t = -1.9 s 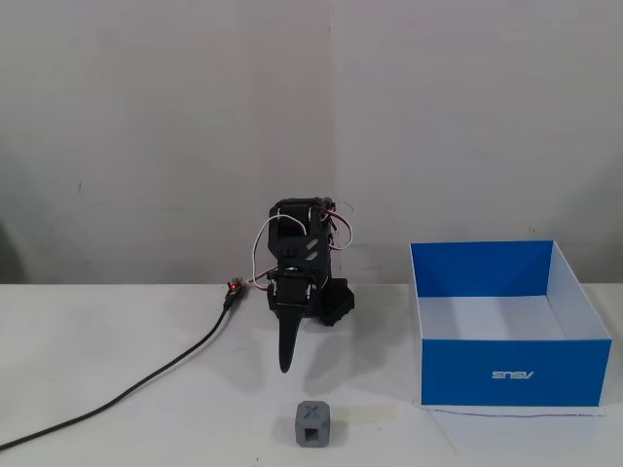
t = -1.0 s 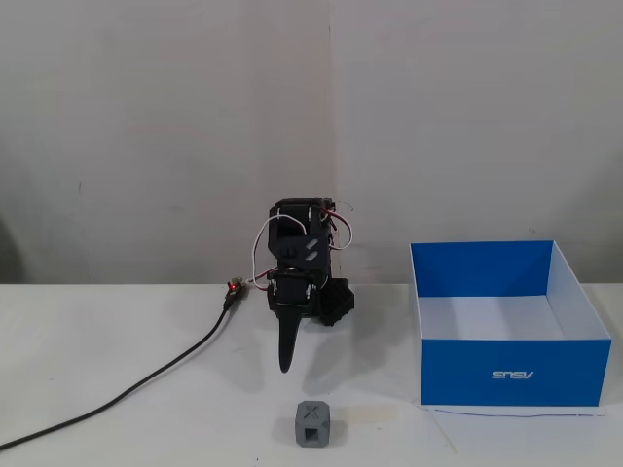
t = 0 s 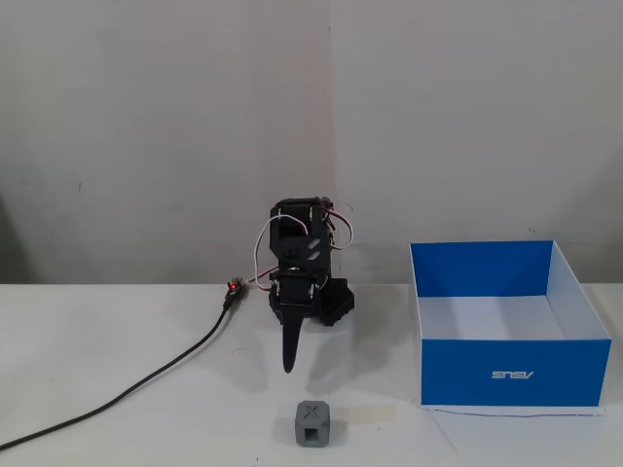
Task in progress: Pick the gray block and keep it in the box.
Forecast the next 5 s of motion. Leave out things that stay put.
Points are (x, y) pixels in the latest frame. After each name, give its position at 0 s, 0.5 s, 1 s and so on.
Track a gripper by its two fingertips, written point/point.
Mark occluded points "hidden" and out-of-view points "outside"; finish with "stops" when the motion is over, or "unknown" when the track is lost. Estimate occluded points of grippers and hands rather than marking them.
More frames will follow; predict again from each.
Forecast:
gripper: (295, 373)/(295, 373) (296, 373)/(296, 373) (291, 372)/(291, 372) (295, 361)/(295, 361) (301, 357)/(301, 357) (302, 363)/(302, 363) (314, 373)/(308, 386) (319, 392)/(312, 413) (320, 409)/(313, 435) (321, 417)/(314, 441) (321, 422)/(318, 435)

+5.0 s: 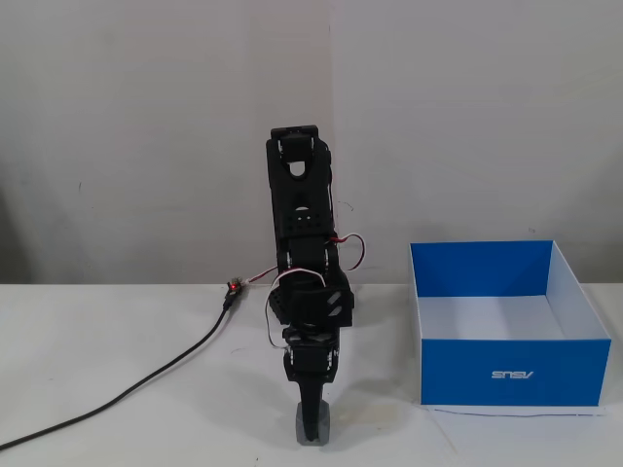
gray block: (312, 423) (307, 414) (331, 362) (400, 317) (455, 278) (491, 254) (496, 254) hidden hidden hidden hidden
gripper: (321, 422)/(318, 435) (316, 415)/(312, 426) (339, 368)/(338, 373) (400, 326)/(409, 326) (458, 287)/(473, 285) (486, 262)/(504, 258) (489, 260)/(520, 251) (475, 277)/(476, 277) (417, 305)/(417, 305) (340, 332)/(340, 332) (289, 351)/(289, 351)

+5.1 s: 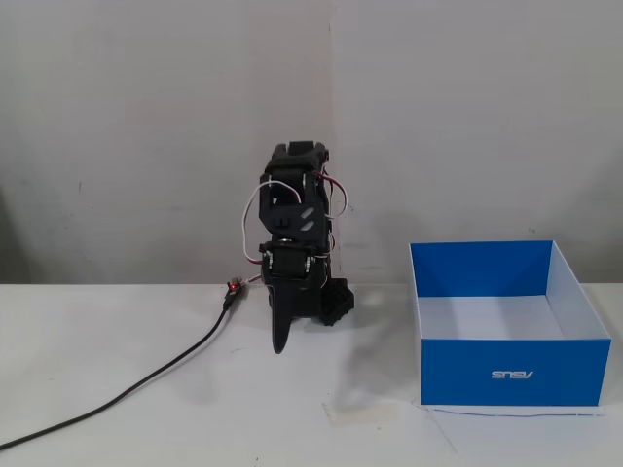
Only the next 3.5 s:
gripper: (286, 353)/(286, 353) (286, 353)/(286, 353) (282, 357)/(282, 357) (285, 365)/(285, 365) (282, 371)/(282, 371) stops

